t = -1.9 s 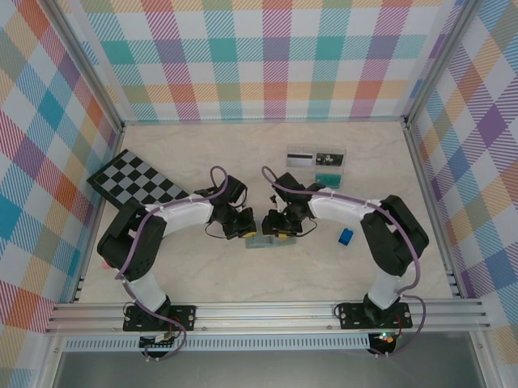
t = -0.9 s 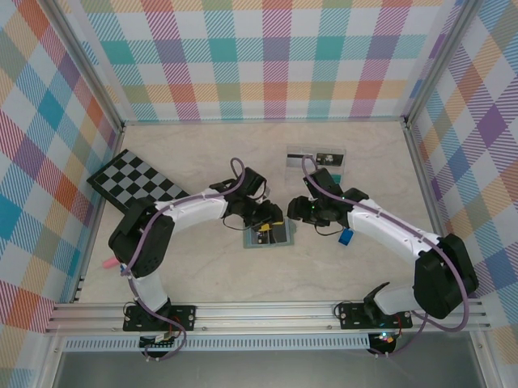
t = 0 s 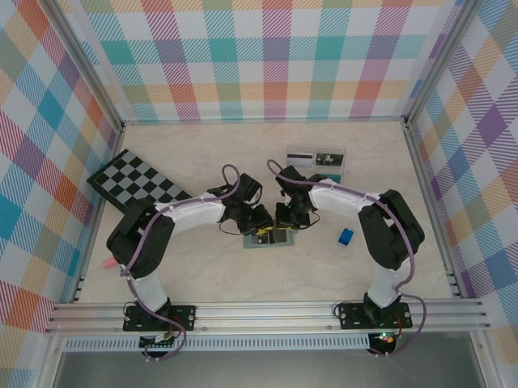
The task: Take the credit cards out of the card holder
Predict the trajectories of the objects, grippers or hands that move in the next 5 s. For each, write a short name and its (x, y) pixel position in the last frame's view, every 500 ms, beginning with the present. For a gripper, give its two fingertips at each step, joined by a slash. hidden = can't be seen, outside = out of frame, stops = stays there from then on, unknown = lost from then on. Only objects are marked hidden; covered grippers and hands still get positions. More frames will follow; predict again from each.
plain black card: (278, 231) (278, 231) (278, 231) (277, 231) (275, 230) (266, 227) (258, 224) (260, 205) (267, 189) (267, 185) (288, 172)
robot's left gripper: (267, 229)/(271, 227) (268, 232)/(272, 229) (267, 233)/(273, 230) (269, 233)/(272, 231) (269, 232)/(270, 232) (266, 230)/(266, 230) (254, 228)/(254, 228) (253, 203)/(253, 203) (262, 186)/(262, 186) (259, 187)/(259, 187) (233, 200)/(253, 183)
robot's right gripper: (280, 227)/(284, 227) (284, 231)/(288, 231) (282, 231)/(286, 231) (282, 231)/(285, 232) (282, 231)/(286, 232) (280, 231)/(284, 232) (278, 229)/(285, 231) (267, 196)/(283, 202) (266, 181)/(274, 191) (270, 184)/(271, 184) (285, 173)/(285, 173)

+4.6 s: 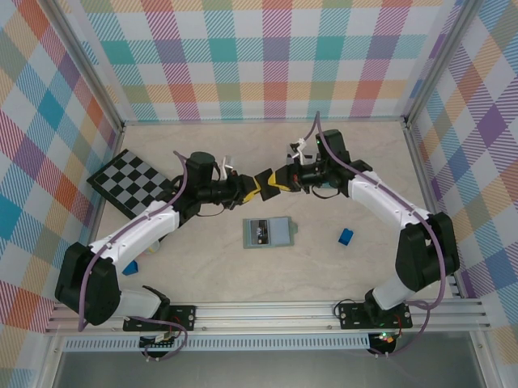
plain black card: (267, 184) (293, 169) (319, 154) (333, 147) (329, 154) (328, 158) (327, 160) (327, 163) stops
robot's left gripper: (257, 190)/(259, 187) (229, 200)/(250, 183) (222, 202)/(247, 191) (237, 206)/(260, 196) (239, 207)/(262, 196) (240, 209)/(262, 198) (241, 212)/(264, 200) (241, 212)/(264, 201) (241, 213)/(264, 201) (242, 214)/(264, 202) (234, 221)/(256, 209)
robot's right gripper: (270, 182)/(270, 182) (291, 170)/(291, 170) (330, 152)/(330, 152) (336, 151)/(336, 151) (333, 156)/(333, 156) (330, 156)/(330, 156) (330, 158)/(330, 158) (327, 164)/(327, 164) (326, 167)/(326, 162) (327, 154)/(328, 147) (309, 161)/(315, 156)

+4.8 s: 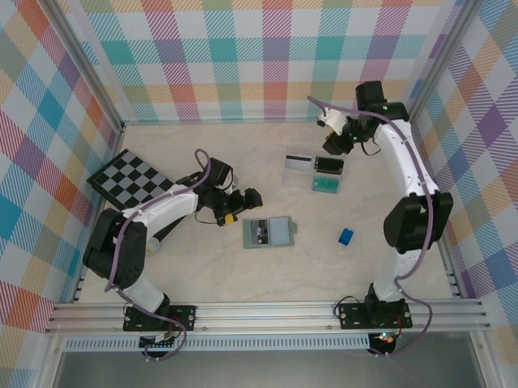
robot's left gripper: (237, 218)/(259, 206) (232, 224)/(255, 212) (232, 232)/(254, 221) (243, 228)/(250, 224) (251, 228)/(256, 225) (251, 231)/(254, 228) (251, 231)/(254, 228) (249, 232)/(255, 228) (250, 233)/(253, 230) stops
robot's right gripper: (323, 147)/(326, 141) (295, 185)/(304, 182) (273, 226)/(285, 228) (260, 228)/(269, 230) (263, 230)/(270, 231) (262, 231)/(268, 232) (264, 231)/(267, 232) (267, 230)/(267, 230) (269, 232)/(269, 232) (265, 236)/(270, 236) (265, 235)/(270, 236)

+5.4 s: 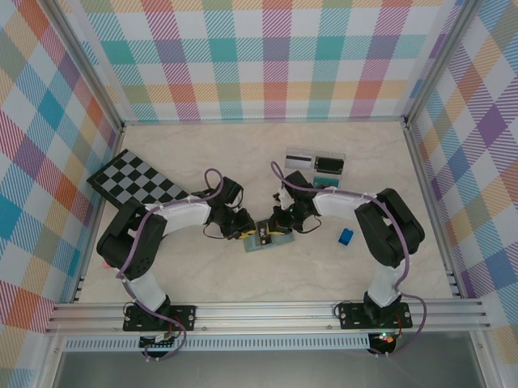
black printed card: (262, 233) (275, 223) (297, 173) (325, 137) (324, 146) (326, 157) (327, 163) stops
robot's left gripper: (250, 234)/(253, 232) (249, 224)/(261, 217) (217, 207)/(239, 193) (208, 214)/(232, 201) (209, 216)/(233, 203) (213, 217)/(236, 204) (214, 219)/(237, 205) stops
robot's right gripper: (269, 232)/(269, 232) (279, 222)/(279, 222) (298, 172)/(298, 172) (330, 139)/(330, 139) (330, 145)/(330, 145) (332, 154)/(332, 154) (331, 161)/(331, 161) (334, 160)/(334, 160) (332, 164)/(333, 162) (330, 160)/(331, 156) (326, 153)/(328, 148)

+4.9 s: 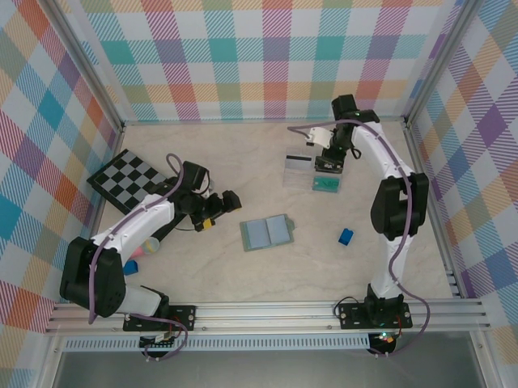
robot's left gripper: (215, 222)/(238, 208) (217, 226)/(239, 212) (235, 237)/(259, 225) (248, 234)/(259, 227) (247, 235)/(256, 229) (247, 238)/(255, 232) (248, 237)/(254, 232) (253, 233)/(257, 231) (259, 229)/(260, 228) (265, 227)/(271, 222) (270, 227)/(280, 219)
robot's right gripper: (326, 157)/(328, 153) (329, 155)/(336, 150) (320, 192)/(334, 193) (277, 228)/(290, 227) (268, 230)/(276, 230) (270, 234)/(278, 235) (270, 235)/(278, 235) (270, 235)/(278, 235) (272, 226)/(281, 227) (281, 212)/(302, 215) (294, 203)/(322, 205)

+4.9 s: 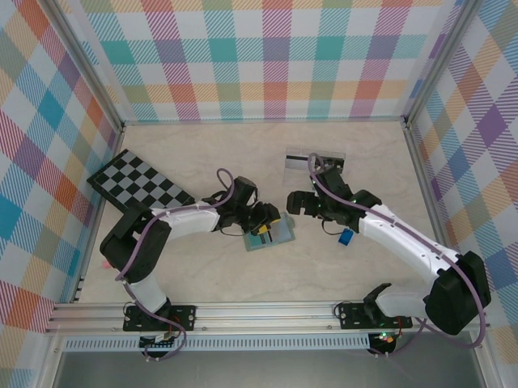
pale pink card with black stripe: (271, 229) (274, 228) (275, 228) (276, 229) (277, 229) (277, 229) (276, 229) (275, 229) (274, 227) (257, 223) (259, 199)
robot's left gripper: (270, 227)/(280, 220) (262, 221)/(274, 211) (260, 227)/(267, 222) (263, 230)/(269, 226) (265, 230)/(270, 226) (266, 230)/(271, 226) (265, 230)/(269, 228) (267, 230)/(269, 229) (266, 226)/(266, 226) (250, 221)/(250, 221) (248, 198)/(248, 198)
robot's right gripper: (293, 203)/(321, 206) (289, 210)/(312, 211) (283, 227)/(286, 227) (282, 230)/(285, 230) (279, 232)/(284, 232) (280, 232)/(285, 233) (280, 232)/(284, 233) (280, 233)/(284, 234) (280, 233)/(284, 234) (275, 229)/(284, 231) (267, 194)/(281, 201)

